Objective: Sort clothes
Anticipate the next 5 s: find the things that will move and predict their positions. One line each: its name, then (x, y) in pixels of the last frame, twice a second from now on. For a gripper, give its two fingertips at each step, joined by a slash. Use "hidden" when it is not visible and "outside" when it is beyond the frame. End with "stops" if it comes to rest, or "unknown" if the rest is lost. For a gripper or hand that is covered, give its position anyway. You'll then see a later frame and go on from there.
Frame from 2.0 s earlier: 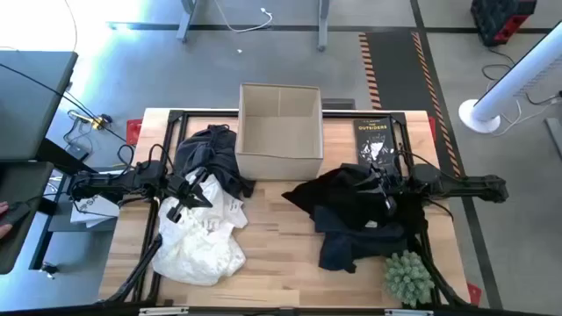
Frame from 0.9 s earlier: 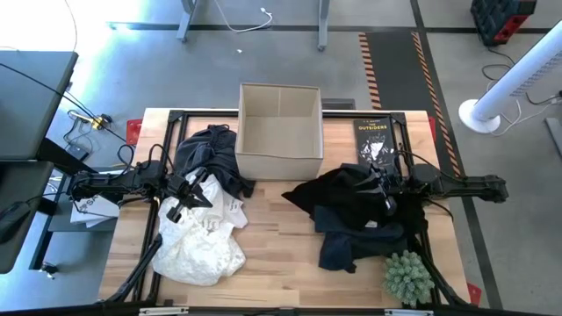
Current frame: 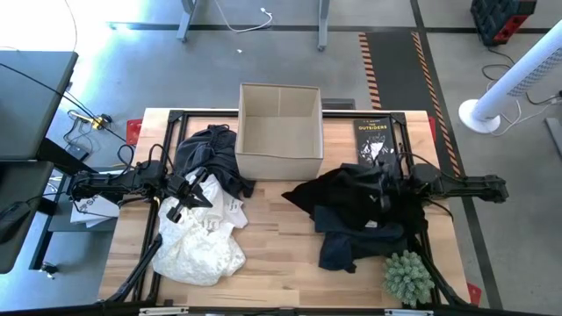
black garment: (344, 197) (344, 197) (344, 197) (344, 197) (344, 197) (340, 189) (330, 168) (320, 146) (301, 137) (279, 130) (278, 137)
robot's left gripper: (213, 207)/(212, 208) (214, 204)/(214, 204) (214, 204)/(214, 204) (214, 204)/(214, 204) (216, 201)/(216, 202) (219, 194)/(218, 194) stops
robot's right gripper: (354, 183)/(353, 176) (365, 161)/(363, 157) (358, 174)/(357, 167) (348, 190)/(349, 183) (345, 211)/(345, 205) (348, 202)/(352, 191) (344, 206)/(345, 204) (331, 151)/(332, 149) (309, 77)/(310, 74) (282, 105)/(285, 99) (316, 121)/(318, 114)

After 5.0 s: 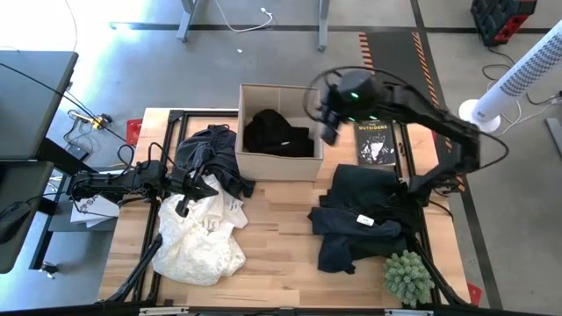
navy blue garment: (348, 236) (348, 236) (348, 236) (344, 233) (319, 203) (280, 129) (285, 126) (289, 124) stops
black garment with white tag: (386, 212) (386, 212) (386, 212) (386, 214) (383, 215) (381, 217) (381, 217) (381, 217) (380, 217) (377, 216) (374, 215)
robot's right gripper: (316, 121)/(318, 114) (354, 183)/(356, 176) (346, 233)/(346, 227) (344, 233)/(344, 231) (302, 195)/(302, 195) (291, 97)/(291, 97) (296, 93)/(299, 88) (306, 133)/(309, 124) (353, 207)/(354, 198) (375, 217)/(377, 209) (368, 220)/(369, 219)

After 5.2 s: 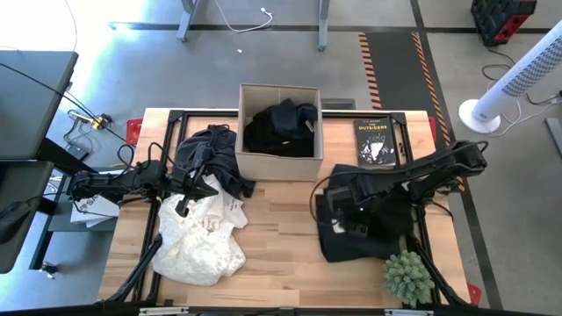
black garment with white tag: (372, 215) (327, 190) (295, 137) (282, 122) (282, 126) stops
dark grey garment: (213, 162) (213, 162) (213, 162) (213, 162) (213, 162) (213, 162) (213, 162) (213, 162) (212, 158) (206, 139) (200, 120)
robot's left gripper: (219, 194)/(218, 194) (219, 194)/(218, 194) (219, 194)/(218, 194) (219, 194)/(218, 194) (216, 191)/(216, 191) (205, 176)/(205, 176) (210, 144)/(210, 145) (214, 154)/(218, 157) (207, 163)/(212, 167) (200, 153)/(200, 153) (184, 106)/(184, 106)
robot's right gripper: (357, 221)/(357, 220) (309, 180)/(308, 180) (289, 71)/(290, 70) (287, 106)/(291, 97) (301, 159)/(302, 150) (314, 198)/(313, 188) (297, 207)/(298, 197) (295, 201)/(297, 191) stops

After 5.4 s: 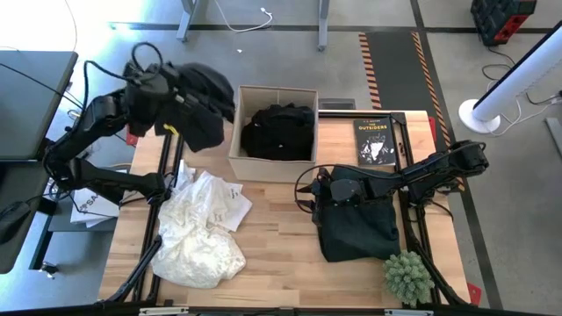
dark grey garment: (195, 105) (228, 114) (262, 122) (291, 114) (285, 130) (279, 135) stops
robot's left gripper: (175, 67)/(175, 67) (204, 39)/(205, 40) (271, 71)/(271, 72) (290, 62)/(290, 63) (263, 115)/(263, 115) (254, 123)/(255, 125) (269, 97)/(275, 106) (282, 130)/(286, 135) (281, 126)/(284, 130) (259, 120)/(263, 125) (263, 141)/(266, 144)

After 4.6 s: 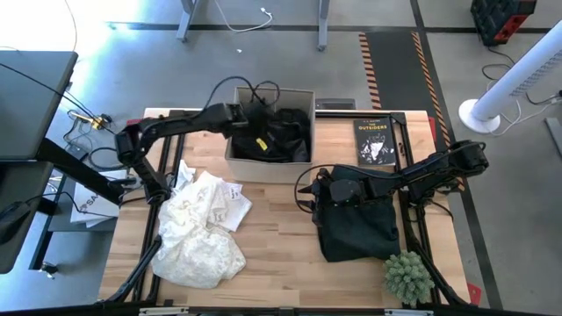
folded dark green garment: (358, 214) (358, 214) (358, 214) (358, 214) (358, 214) (351, 215) (346, 200) (345, 175) (345, 149) (330, 136) (306, 131)
robot's left gripper: (256, 125)/(260, 129) (265, 139)/(269, 142) (265, 115)/(269, 119) (248, 142)/(252, 147) (243, 161)/(247, 167) (243, 161)/(247, 166) (243, 161)/(247, 166) (243, 162)/(247, 168) (254, 164)/(258, 170) (243, 153)/(247, 159) (237, 159)/(241, 166)
robot's right gripper: (296, 201)/(298, 192) (296, 200)/(298, 192) (298, 196)/(300, 187) (326, 206)/(328, 195) (340, 193)/(343, 185) (343, 216)/(346, 204) (328, 214)/(328, 213) (326, 213)/(326, 212) (358, 136)/(358, 136) (337, 21)/(337, 21) (279, 78)/(279, 78)

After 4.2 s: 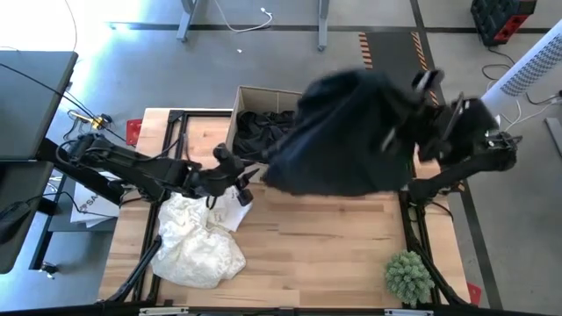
folded dark green garment: (344, 139) (320, 134) (296, 129) (278, 124) (285, 125) (288, 128) stops
beige fabric storage box: (271, 135) (273, 136) (274, 137) (276, 138) (283, 137) (286, 139) stops
robot's left gripper: (256, 162)/(259, 168) (240, 155)/(244, 161) (236, 157)/(240, 163) (237, 157)/(241, 163) (236, 157)/(240, 163) (236, 158)/(239, 164) (234, 160)/(238, 166) stops
robot's right gripper: (380, 83)/(380, 82) (294, 26)/(294, 26) (279, 121)/(279, 121) (291, 143)/(291, 142) (294, 117)/(295, 115) (280, 124)/(281, 122) (285, 127)/(286, 125) (320, 94)/(321, 91) (345, 105)/(347, 103) (330, 96)/(331, 95) (315, 106)/(316, 104)

